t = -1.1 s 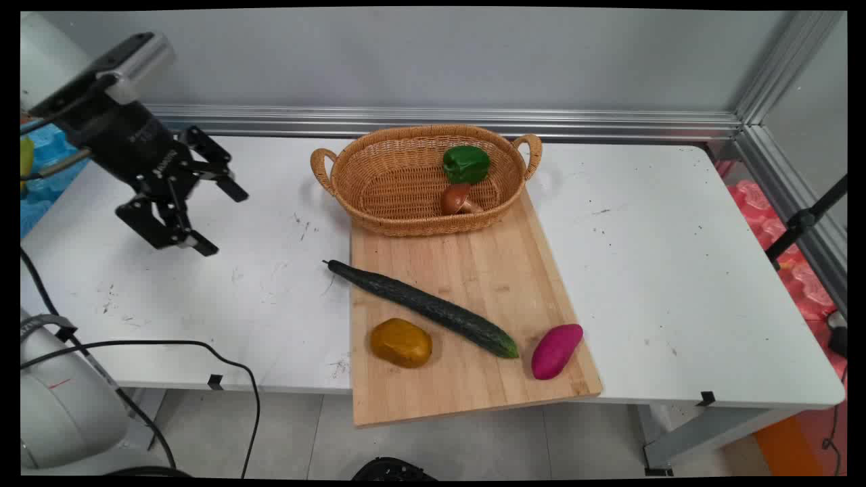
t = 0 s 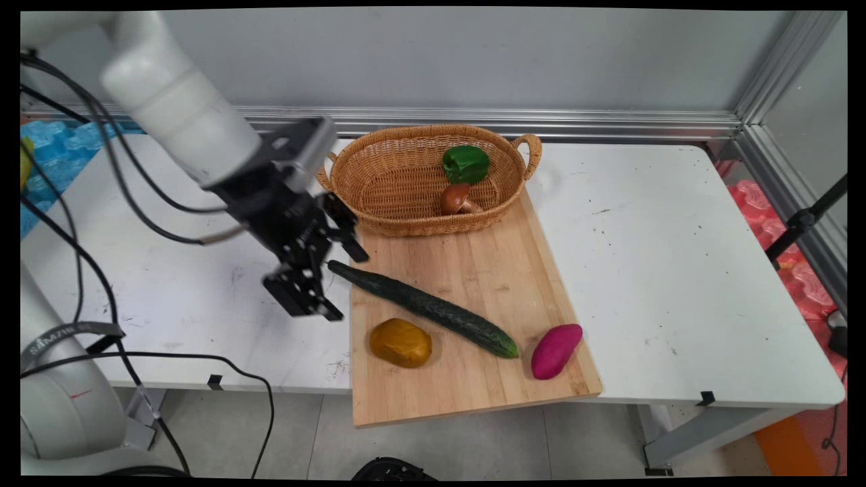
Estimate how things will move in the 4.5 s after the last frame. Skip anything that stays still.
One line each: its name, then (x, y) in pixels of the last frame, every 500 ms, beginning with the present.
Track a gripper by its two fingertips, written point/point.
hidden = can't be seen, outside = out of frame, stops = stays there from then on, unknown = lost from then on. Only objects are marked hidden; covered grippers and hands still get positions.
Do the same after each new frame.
yellow-brown potato: (401, 342) (401, 342) (401, 343) (402, 336) (401, 298) (397, 229) (393, 178) (390, 145) (397, 151) (399, 165)
black robot gripper: (338, 318)/(364, 260) (372, 352)/(393, 294) (391, 366)/(411, 317) (400, 356)/(412, 321) (399, 317)/(411, 282) (398, 245)/(404, 213) (398, 192)/(399, 166) (399, 155)/(396, 136) (406, 159)/(402, 141) (408, 177)/(402, 154)

